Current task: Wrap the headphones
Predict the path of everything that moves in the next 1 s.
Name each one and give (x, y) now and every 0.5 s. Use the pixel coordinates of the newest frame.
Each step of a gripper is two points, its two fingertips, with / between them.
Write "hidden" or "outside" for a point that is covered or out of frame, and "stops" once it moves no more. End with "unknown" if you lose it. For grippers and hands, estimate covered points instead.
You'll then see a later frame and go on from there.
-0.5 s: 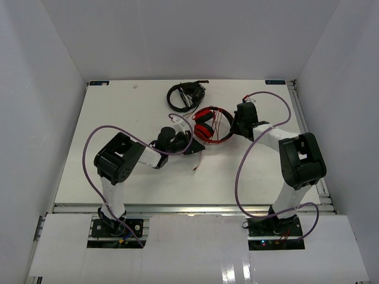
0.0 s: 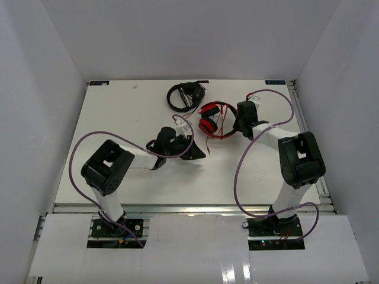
robot's left gripper: (203, 155)/(206, 156) (187, 145)/(194, 149) (167, 150)/(180, 161)
robot's right gripper: (238, 124)/(239, 124) (229, 119)/(246, 123) (238, 117)/(256, 111)

